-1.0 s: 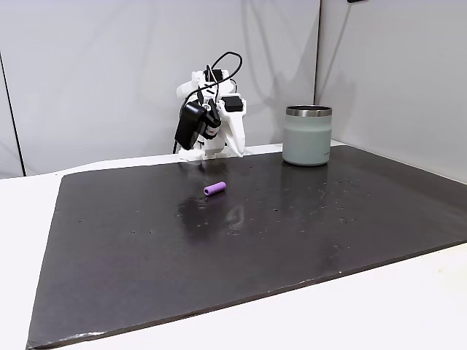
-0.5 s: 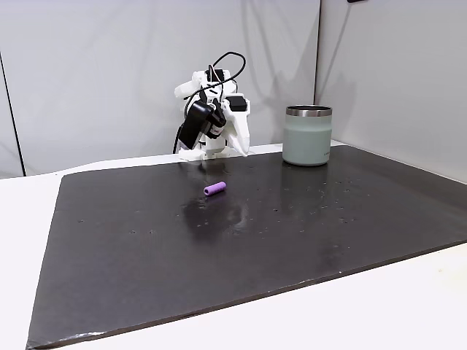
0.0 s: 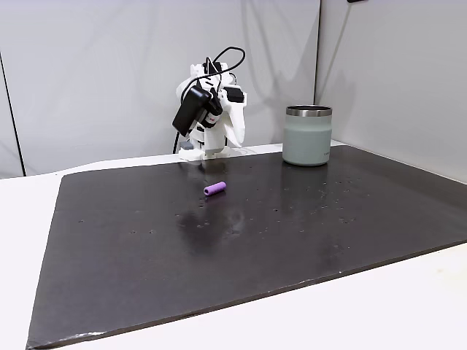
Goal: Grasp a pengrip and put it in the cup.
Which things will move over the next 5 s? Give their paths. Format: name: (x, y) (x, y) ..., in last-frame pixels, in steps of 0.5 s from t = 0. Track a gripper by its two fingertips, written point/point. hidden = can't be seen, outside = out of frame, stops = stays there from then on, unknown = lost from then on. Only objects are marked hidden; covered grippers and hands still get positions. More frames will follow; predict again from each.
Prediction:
purple pen grip: (215, 189) (215, 189) (215, 189) (215, 189) (215, 189) (215, 189) (215, 189) (211, 187) (223, 161) (250, 128) hidden
white robot gripper: (239, 147)/(242, 145) (239, 136)/(242, 134) (236, 147)/(239, 146) (226, 160)/(230, 160) (216, 165)/(226, 165) (201, 167)/(213, 168) (206, 179)/(220, 182) (206, 186)/(218, 190) (224, 161)/(229, 162) (259, 124)/(264, 126) (281, 112)/(287, 114)

